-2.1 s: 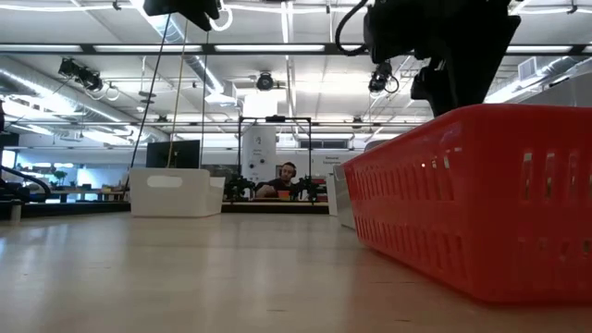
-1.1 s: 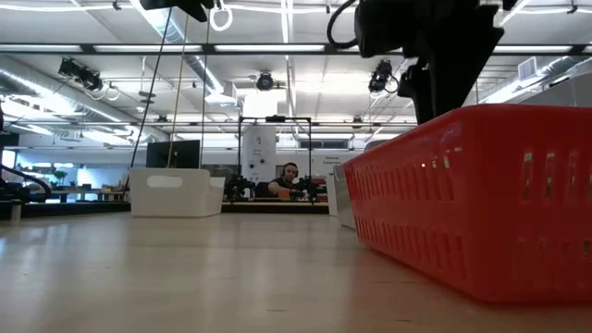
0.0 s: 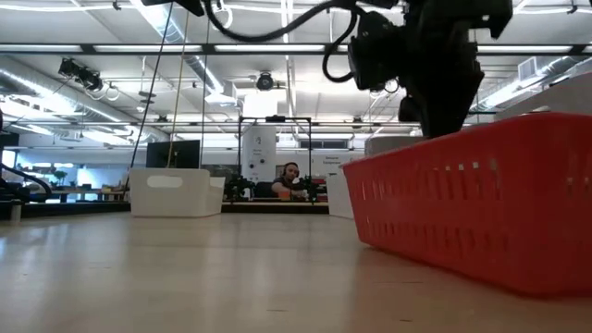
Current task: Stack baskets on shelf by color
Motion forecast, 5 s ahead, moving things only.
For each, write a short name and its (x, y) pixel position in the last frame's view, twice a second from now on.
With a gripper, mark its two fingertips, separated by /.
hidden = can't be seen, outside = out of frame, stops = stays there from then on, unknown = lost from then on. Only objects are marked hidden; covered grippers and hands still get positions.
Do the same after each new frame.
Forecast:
gray plastic basket: (413, 180) (381, 71) (456, 57) (491, 63) (506, 70) (522, 77) (517, 85) (519, 93) (517, 123) (513, 134) (510, 139)
robot's left gripper: (200, 15)/(204, 1) (201, 16)/(205, 2) (209, 12)/outside outside outside outside outside outside outside outside (214, 26)/(218, 16)
robot's right gripper: (443, 156)/(443, 157) (375, 20)/(376, 21) (413, 12)/(413, 12) (425, 49)/(426, 49) (464, 61)/(465, 61) (477, 69)/(478, 69) (465, 70)/(466, 70) (468, 80)/(473, 81) (463, 104)/(483, 104) (457, 126)/(476, 128) (441, 87)/(455, 93)

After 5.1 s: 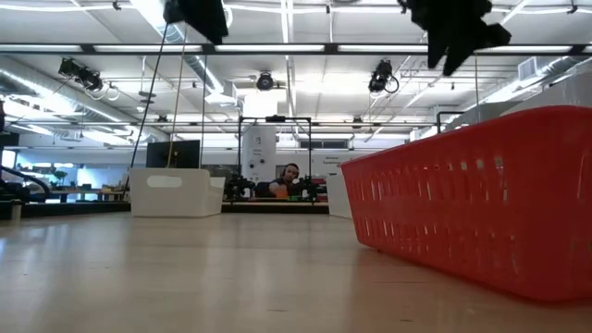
white plastic basket: (176, 192) (176, 192) (176, 192) (185, 180) (232, 118) (279, 56) (324, 9) (358, 17) (361, 30) (359, 33) (356, 29)
robot's left gripper: (219, 43)/(224, 34) (214, 109)/(217, 105) (167, 138)/(161, 133) (151, 185)/(143, 184) (167, 171)/(167, 171) (219, 73)/(219, 72) outside (270, 6)/(270, 6) (263, 19)/(262, 19) stops
robot's right gripper: (432, 70)/(446, 78) (394, 65)/(401, 76) (395, 52)/(405, 62) (397, 41)/(408, 54) (404, 29)/(415, 44) (432, 18)/(442, 33) (486, 17)/(501, 30) outside/(465, 16) (396, 8)/(410, 27) (398, 6)/(412, 26) (407, 13)/(420, 32)

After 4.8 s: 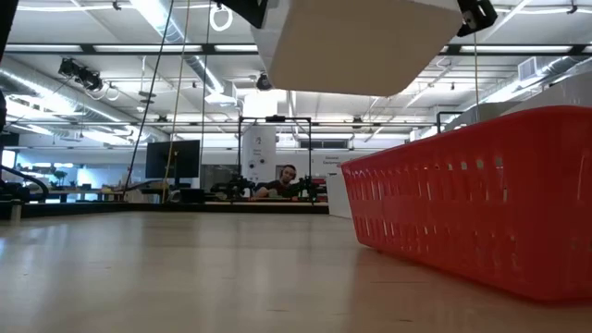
white plastic basket: (356, 27) (355, 32) (362, 37) (378, 37) (430, 19) (476, 14) (500, 16) (512, 14) (532, 21) (554, 50) (563, 87)
robot's left gripper: (259, 23)/(258, 23) (262, 24)/(261, 24) (274, 26)/(273, 26) (290, 33)/(280, 30) (288, 16)/(279, 4) (309, 5)/outside outside outside outside outside outside
robot's right gripper: (408, 9)/(421, 28) (408, 32)/(421, 50) (426, 58)/(427, 59) (438, 61)/(438, 61) (484, 38)/(485, 38) (540, 25)/(540, 25) (582, 17)/(583, 18) outside outside outside outside

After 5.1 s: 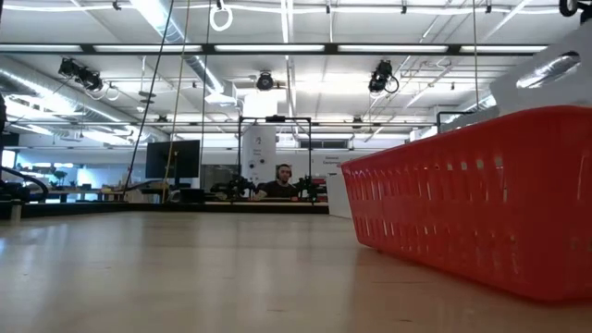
white plastic basket: (564, 94) (564, 104) stops
robot's left gripper: outside outside outside outside outside (361, 10)/outside (405, 44)/(427, 6) outside outside outside outside
robot's right gripper: outside outside outside outside (529, 60)/(538, 64) (517, 71)/(533, 77) (501, 80)/(526, 87) (487, 99)/(508, 106) (484, 106)/(502, 114) (479, 124)/(500, 128) (453, 132)/(487, 137)

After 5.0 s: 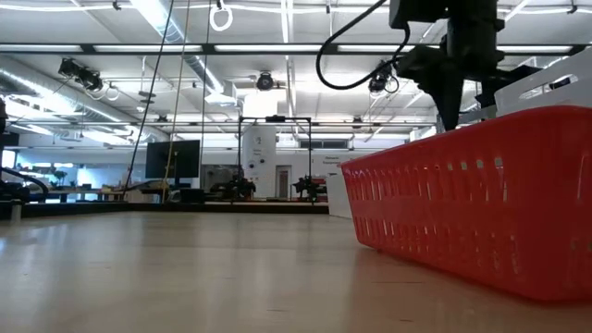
robot's left gripper: outside outside outside outside outside outside outside outside (351, 74)/(361, 58) (348, 143)/(357, 142) (362, 160)/(371, 160)
robot's right gripper: (453, 132)/(487, 137) (438, 133)/(476, 137) (434, 134)/(468, 138) (442, 137)/(454, 138) (467, 139)/(472, 139) (466, 139)/(469, 139) (465, 138)/(472, 138) (456, 102)/(475, 104) (440, 17)/(458, 28) outside/(462, 7) outside

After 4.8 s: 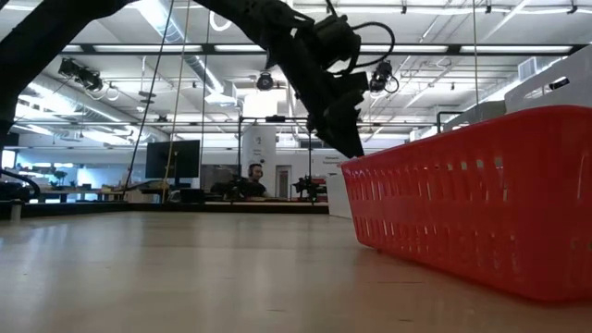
white plastic basket: (365, 196) (365, 196) (355, 194) (345, 194) (336, 194) (331, 194) stops
robot's left gripper: (354, 156)/(363, 156) (362, 177)/(371, 180) (356, 199)/(365, 203) (349, 204)/(357, 207) (325, 196)/(331, 195) (344, 88)/(351, 75) outside outside outside outside outside
robot's right gripper: outside/(461, 0) outside outside outside outside outside outside outside outside outside outside

